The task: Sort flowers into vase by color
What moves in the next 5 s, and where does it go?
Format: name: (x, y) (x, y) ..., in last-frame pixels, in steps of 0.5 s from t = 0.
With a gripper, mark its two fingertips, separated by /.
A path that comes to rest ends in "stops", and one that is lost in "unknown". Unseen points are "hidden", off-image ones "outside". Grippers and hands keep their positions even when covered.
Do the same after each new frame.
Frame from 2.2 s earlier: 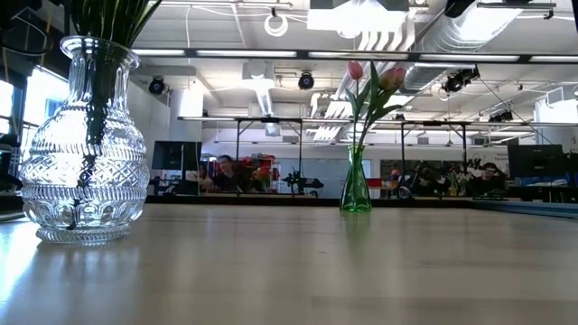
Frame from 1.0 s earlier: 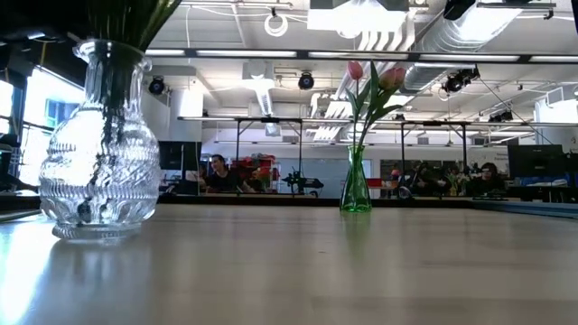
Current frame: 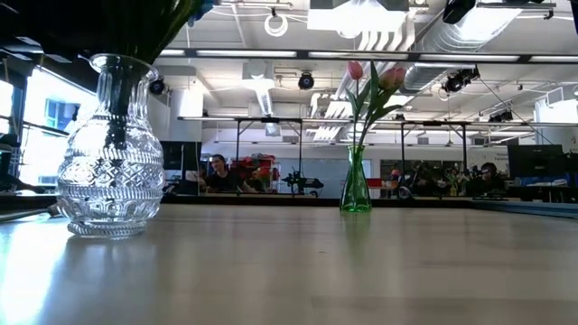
clear patterned glass vase: (113, 152) (113, 154) (98, 154) (93, 153) (67, 152) (56, 151) (46, 151) stops
bunch of blue flowers: (126, 41) (126, 45) (114, 44) (109, 43) (88, 39) (78, 36) (64, 36) stops
robot's left gripper: (149, 17)/(149, 16) (134, 27)/(125, 19) (118, 24)/(98, 6) (101, 11)/outside (94, 26)/(92, 24) (103, 48)/(88, 35) (96, 40)/(66, 18) (73, 49)/(46, 25) (54, 68)/(18, 34) (38, 140)/(36, 126) (67, 165)/(81, 163)

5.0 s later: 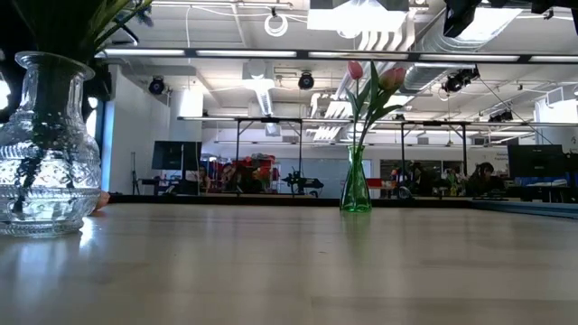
pink tulip: (52, 209) (52, 209) (65, 209) (117, 147) (165, 77) (211, 14) (246, 17) (266, 36) (279, 48) (333, 50) (361, 59)
robot's left gripper: (67, 165)/(81, 163) (62, 189)/(75, 196) (70, 211)/(75, 213) (135, 160)/(135, 160) (185, 68)/(186, 68) outside outside outside outside (254, 24)/(259, 20) (180, 14)/(186, 12)
robot's right gripper: outside outside outside outside outside outside outside outside/(280, 1) outside (339, 16)/(339, 16) (357, 44)/(357, 44)

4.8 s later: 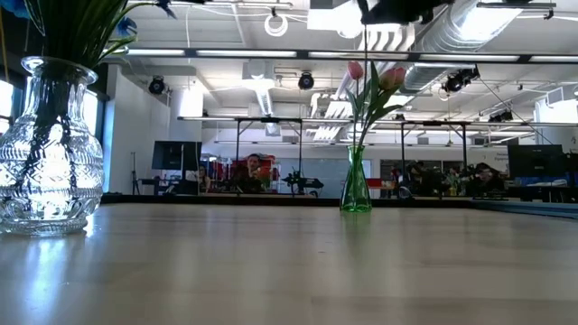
pink tulip: (366, 47) (354, 77) (362, 104) (366, 111) (368, 96) (367, 114) stops
robot's left gripper: (212, 7)/(218, 4) (154, 43)/(159, 40) (117, 60)/(120, 55) (71, 49)/(70, 39) outside outside outside outside outside outside outside
robot's right gripper: (362, 18)/(362, 18) (350, 59)/(350, 59) (349, 94)/(354, 96) (356, 76)/(367, 81) (373, 35)/(381, 44) (374, 32)/(380, 43) (376, 28)/(381, 40) (387, 28)/(390, 42) (386, 30)/(389, 44) (387, 32)/(390, 45) (390, 37)/(392, 50)

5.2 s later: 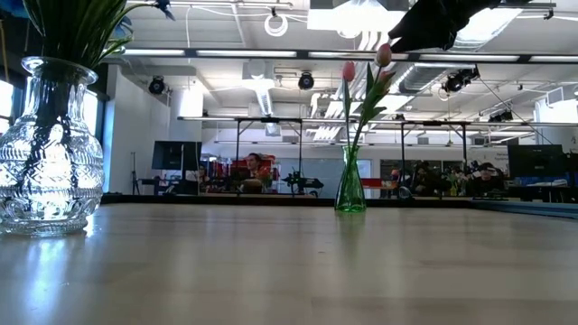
clear patterned glass vase: (49, 153) (49, 153) (49, 153) (49, 153) (56, 153) (73, 154) (102, 155) (148, 156) (194, 157) (219, 160) (211, 166)
bunch of blue flowers: (69, 45) (69, 45) (69, 45) (69, 45) (77, 46) (94, 49) (119, 54) (159, 59) (198, 65) (220, 72) (214, 79)
robot's left gripper: outside outside (6, 66)/outside (14, 110)/outside (39, 115)/outside (83, 95)/(47, 79) (120, 104)/(97, 92) (168, 102)/(162, 100) (234, 108)/(237, 104) (216, 154)/(222, 153) (206, 164)/(215, 164)
robot's right gripper: (390, 37)/(392, 50) (390, 37)/(392, 50) (389, 40)/(392, 52) (388, 42)/(390, 55) (387, 41)/(389, 53) (387, 40)/(389, 53) (387, 41)/(389, 53) (387, 41)/(389, 54) (394, 53)/(396, 68) (408, 112)/(409, 119) (410, 166)/(414, 170)

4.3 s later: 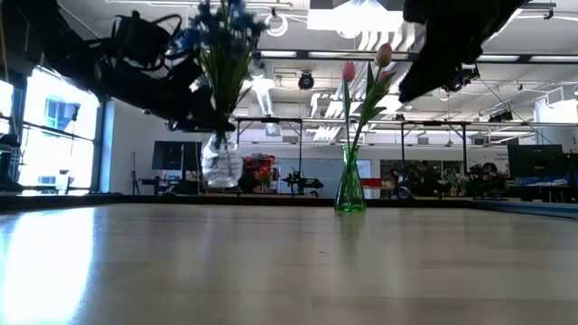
clear patterned glass vase: (222, 157) (214, 164) (206, 170) (200, 175) stops
bunch of blue flowers: (222, 69) (216, 76) (211, 83) (206, 89) stops
pink tulip: (367, 111) (367, 111) (367, 111) (367, 111) (367, 111) (367, 109) (382, 105) (409, 100) (417, 103) (412, 110) (410, 114)
green glass vase: (350, 181) (350, 181) (350, 181) (350, 181) (350, 181) (352, 180) (368, 176) (395, 170) (404, 171) (401, 178) (399, 181)
robot's left gripper: (230, 133)/(235, 131) (211, 158)/(218, 157) (194, 167)/(206, 166) (178, 139)/(189, 131) (182, 105)/(187, 88) (186, 99)/(187, 78) (180, 130)/(184, 114) (177, 154)/(184, 143) (184, 150)/(190, 140) stops
robot's right gripper: (398, 87)/(399, 98) (412, 144)/(414, 147) (406, 167)/(410, 171) (377, 152)/(388, 157) (350, 153)/(365, 153) (340, 165)/(350, 166) (371, 161)/(375, 160) (406, 155)/(411, 154) (397, 159)/(402, 159) (388, 166)/(400, 166) (399, 166)/(417, 166)

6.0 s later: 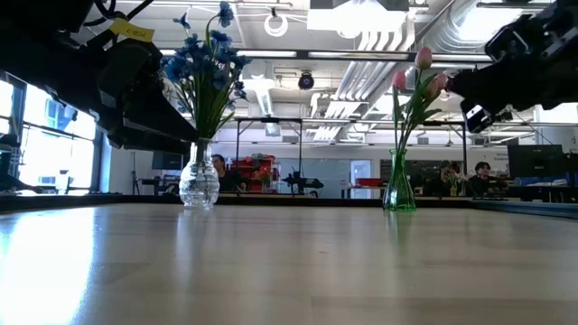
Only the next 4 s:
robot's left gripper: (184, 149)/(191, 136) (219, 105)/(218, 83) (184, 108)/(176, 86) (161, 102)/(149, 85) (158, 95)/(147, 77) stops
robot's right gripper: (448, 90)/(447, 91) (473, 58)/(473, 58) (473, 62)/(473, 62) (472, 71)/(472, 71) (452, 82)/(452, 82) (457, 75)/(457, 75) (453, 84)/(453, 84) (464, 77)/(464, 77) (464, 77)/(464, 77)

